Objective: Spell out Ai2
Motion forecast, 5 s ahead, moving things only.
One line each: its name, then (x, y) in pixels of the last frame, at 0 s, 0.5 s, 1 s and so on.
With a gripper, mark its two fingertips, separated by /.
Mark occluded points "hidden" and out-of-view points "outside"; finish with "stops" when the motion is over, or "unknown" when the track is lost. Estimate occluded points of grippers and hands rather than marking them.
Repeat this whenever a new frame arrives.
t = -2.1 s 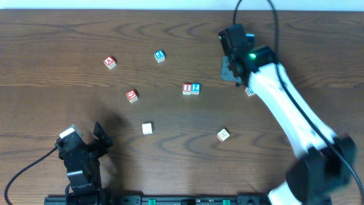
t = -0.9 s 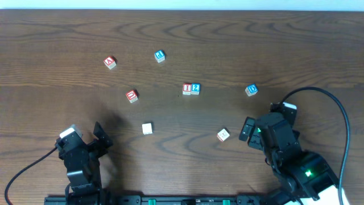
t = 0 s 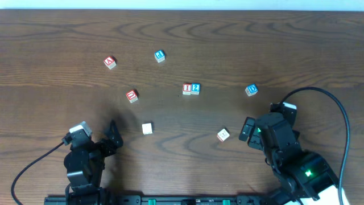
left gripper: (75, 131)/(113, 120) (67, 131)/(102, 118) (60, 122)/(93, 110) (59, 91)/(91, 79) (67, 53)/(98, 44) (84, 48)/(112, 39) (94, 53)/(119, 42) (96, 57)/(120, 44) (98, 65)/(119, 51) (99, 74)/(119, 58) (101, 73)/(118, 58)

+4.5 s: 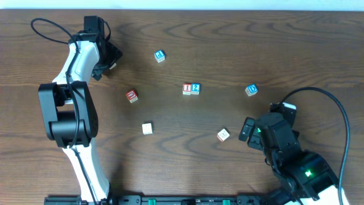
red letter A block: (110, 63) (110, 63) (110, 63) (110, 63) hidden (106, 69) hidden hidden (166, 73) (172, 81) (177, 88)
left gripper: (99, 74)/(119, 58) (101, 73)/(118, 58) (102, 72)/(117, 59) (104, 71)/(117, 60) (104, 70)/(114, 62) (102, 73)/(111, 66) (119, 67)/(129, 63) (140, 59)/(151, 59) (159, 73)/(169, 73) (167, 83)/(177, 83) (172, 90)/(182, 90)

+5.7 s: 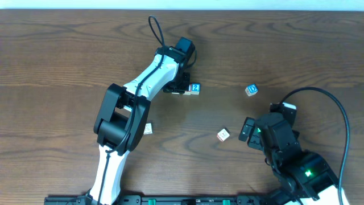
left gripper: (171, 89)/(181, 89) (169, 89)/(181, 89) (168, 88)/(182, 88) (166, 86)/(181, 86) (160, 83)/(175, 82) (155, 81)/(170, 79) (156, 82)/(171, 80) (158, 82)/(174, 80) stops

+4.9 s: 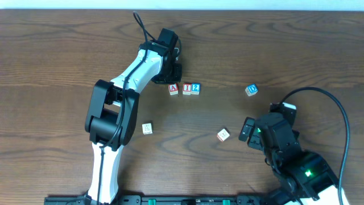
left gripper: (160, 82)/(176, 81) (160, 81)/(176, 80) (155, 83)/(170, 81) (159, 85)/(174, 83) (160, 85)/(174, 83) (160, 86)/(175, 84) (161, 86)/(177, 83) (161, 87)/(177, 84) (162, 87)/(177, 84) (155, 83)/(171, 79) (136, 77)/(156, 71)

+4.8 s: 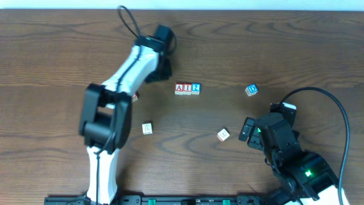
left gripper: (151, 80)/(167, 76) (114, 72)/(140, 63) (65, 123)/(102, 111) (58, 137)/(97, 126) (64, 139)/(100, 129) (70, 138)/(106, 128) (73, 136)/(108, 126) stops
right gripper: (245, 126)/(281, 139) (245, 126)/(281, 139) (245, 126)/(281, 139) (245, 126)/(281, 139) (245, 126)/(281, 139) (245, 126)/(281, 139) (245, 126)/(281, 139) (245, 126)/(281, 139) (252, 120)/(289, 133) (264, 110)/(302, 124) (271, 111)/(311, 120)

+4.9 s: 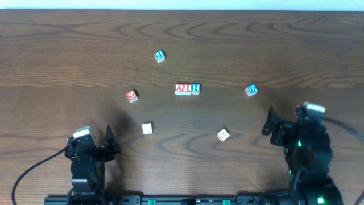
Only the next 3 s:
right gripper: (271, 106)/(312, 116) (269, 125)/(308, 131) (264, 132)/(301, 138) (262, 134)/(299, 139) stops

